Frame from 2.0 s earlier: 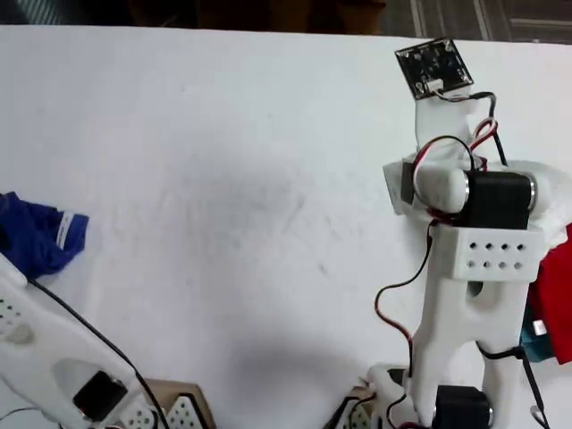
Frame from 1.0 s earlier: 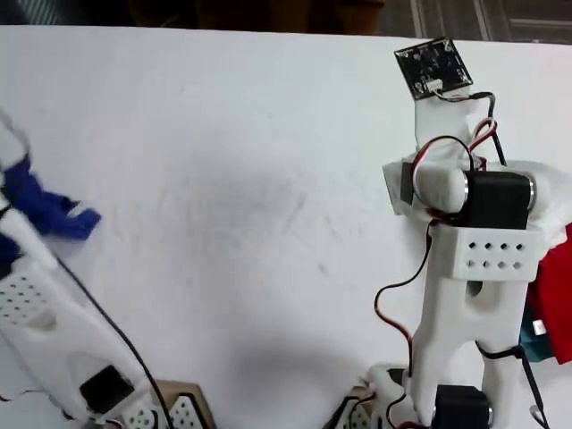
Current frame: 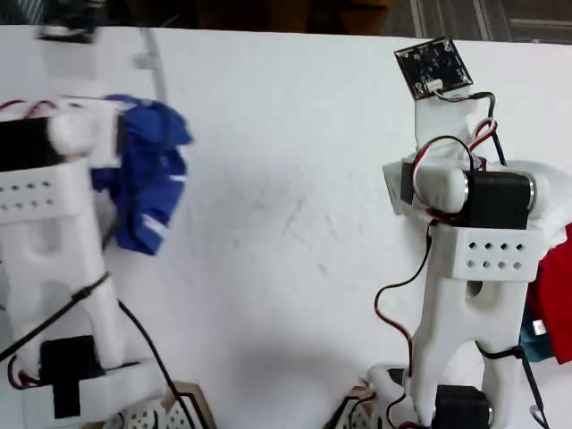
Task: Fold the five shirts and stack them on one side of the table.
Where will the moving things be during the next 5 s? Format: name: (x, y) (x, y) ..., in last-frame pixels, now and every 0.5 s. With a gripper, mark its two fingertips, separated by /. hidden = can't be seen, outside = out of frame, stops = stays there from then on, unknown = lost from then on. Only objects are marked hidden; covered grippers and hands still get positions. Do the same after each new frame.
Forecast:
blue printed shirt: (134, 170) (70, 177) (100, 219) (100, 219) (100, 219) (100, 219) (100, 217) (99, 211) (113, 197) (188, 143) (206, 175)
left gripper: (121, 142)/(127, 141) (59, 148)/(65, 147) (143, 164)/(183, 170) (120, 172)/(157, 174) (97, 180)/(131, 178) (74, 189)/(105, 182) (82, 186)/(108, 177) (102, 181)/(117, 177) (128, 172)/(134, 171) (177, 144)/(183, 145) (197, 158)/(209, 161)

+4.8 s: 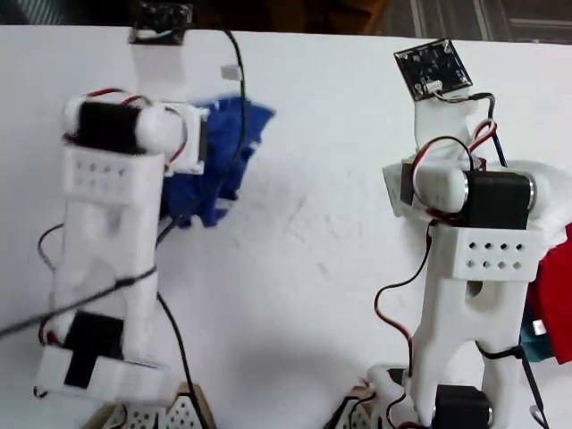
blue printed shirt: (206, 161) (207, 197) (207, 211) (207, 211) (207, 213) (212, 209) (223, 201) (232, 202) (241, 213) (250, 203) (248, 202)
left gripper: (193, 148)/(199, 150) (203, 173)/(223, 178) (140, 196)/(166, 194) (78, 216)/(105, 207) (66, 224)/(94, 214) (66, 224)/(94, 214) (97, 214)/(127, 207) (137, 188)/(167, 185) (195, 181)/(202, 182) (177, 161)/(183, 162) (151, 177)/(165, 175)
right gripper: (408, 189)/(416, 187) (407, 191)/(416, 189) (348, 204)/(362, 198) (248, 230)/(270, 213) (210, 238)/(226, 224) (217, 206)/(225, 199) (224, 183)/(231, 177) (250, 182)/(257, 177) (267, 203)/(274, 198) (299, 196)/(307, 191) (322, 210)/(334, 204)

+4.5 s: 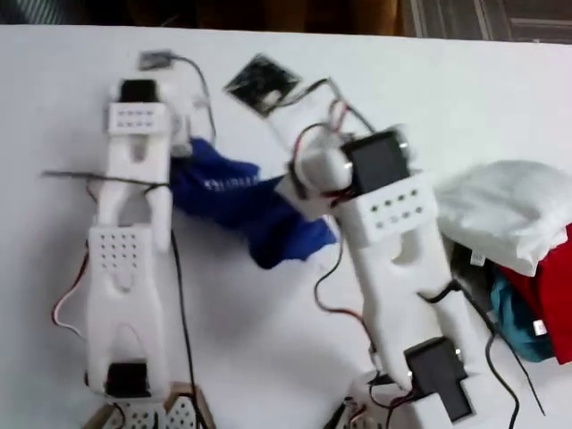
blue printed shirt: (250, 203) (248, 202) (245, 201) (243, 200) (242, 200) (241, 200) (240, 200) stops
left gripper: (177, 161)/(183, 162) (151, 177)/(165, 175) (125, 193)/(146, 189) (104, 205)/(132, 199) (104, 202)/(134, 195) (103, 205)/(130, 200) (92, 217)/(104, 214) (93, 219)/(101, 216) (91, 210)/(99, 207) (97, 209)/(105, 207) (106, 212)/(114, 210)
right gripper: (299, 196)/(307, 191) (322, 210)/(334, 204) (345, 225)/(362, 217) (355, 236)/(378, 226) (315, 230)/(344, 217) (312, 236)/(337, 224) (311, 226)/(322, 221) stops

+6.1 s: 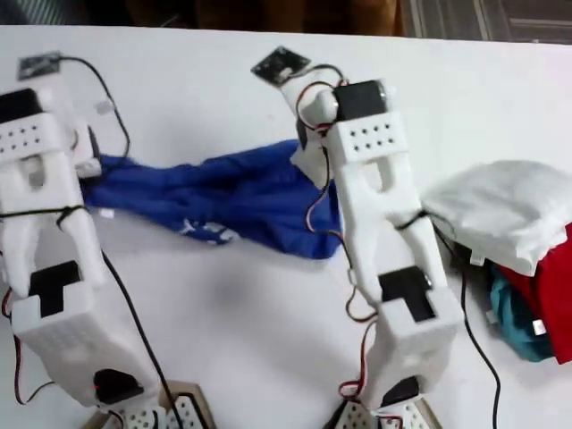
blue printed shirt: (230, 198) (212, 194) (200, 195) (198, 197) (198, 199) (197, 196) (196, 193) (191, 193) (187, 193) (183, 179) (202, 161)
left gripper: (93, 173)/(100, 172) (82, 159)/(89, 157) (72, 164)/(80, 161) (69, 171)/(76, 168) (69, 171)/(76, 168) (63, 163)/(70, 161) (59, 158)/(65, 156) (59, 158)/(65, 156) (58, 158)/(64, 156) (55, 156)/(61, 153) (30, 119)/(36, 116)
right gripper: (306, 171)/(315, 166) (302, 188)/(322, 178) (284, 208)/(309, 194) (274, 232)/(298, 218) (278, 243)/(292, 235) (280, 211)/(294, 204) (278, 204)/(300, 193) (271, 222)/(287, 214) (271, 221)/(278, 216) (282, 182)/(290, 178) (297, 181)/(304, 176)

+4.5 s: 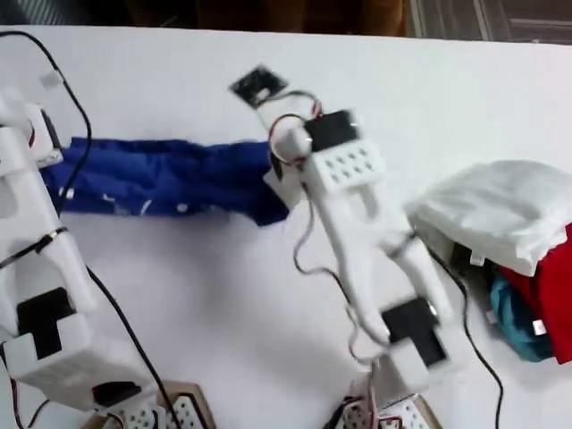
blue printed shirt: (183, 179) (202, 161) (198, 220) (198, 225) (198, 225) (198, 225) (198, 225) (198, 225) (199, 217) (200, 202) (202, 188)
left gripper: (55, 156)/(61, 153) (30, 119)/(36, 116) (54, 155)/(60, 152) (61, 161)/(67, 158) (63, 162)/(69, 159) (63, 162)/(69, 159) (63, 162)/(69, 159) (63, 162)/(69, 159) (59, 158)/(66, 155) (54, 151)/(60, 148) (48, 144)/(55, 142)
right gripper: (282, 182)/(290, 178) (297, 181)/(304, 176) (273, 243)/(281, 238) (255, 219)/(278, 206) (250, 217)/(278, 202) (240, 214)/(265, 198) (247, 211)/(265, 200) (253, 209)/(264, 203) (258, 198)/(266, 194) (261, 182)/(269, 178) (265, 166)/(273, 161)

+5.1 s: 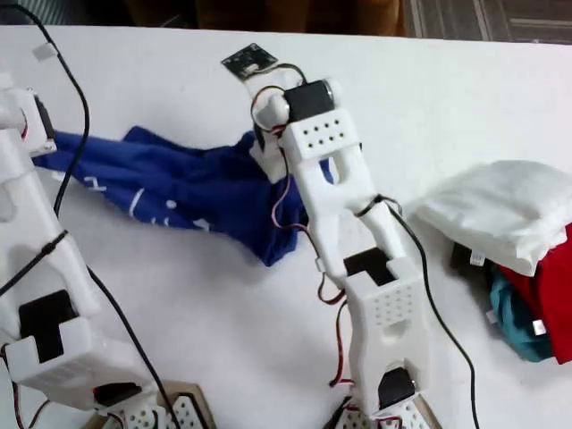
blue printed shirt: (202, 185) (195, 191) (192, 193) (192, 193) (197, 179) (204, 157) (211, 134) (221, 147) (228, 183) (216, 175) (213, 163)
left gripper: (47, 143)/(54, 140) (47, 143)/(54, 140) (47, 143)/(54, 140) (47, 143)/(54, 140) (42, 135)/(49, 132) (34, 121)/(40, 118) (26, 106)/(32, 104) (7, 72)/(14, 69) (19, 87)/(22, 83) (54, 86)/(61, 82) (64, 92)/(71, 89)
right gripper: (265, 163)/(273, 158) (255, 179)/(270, 171) (250, 183)/(264, 176) (247, 181)/(257, 175) (259, 154)/(267, 149) (281, 110)/(289, 105) (302, 67)/(310, 61) (352, 79)/(362, 69) (382, 76)/(394, 65) (327, 36)/(338, 28) (302, 42)/(309, 38)

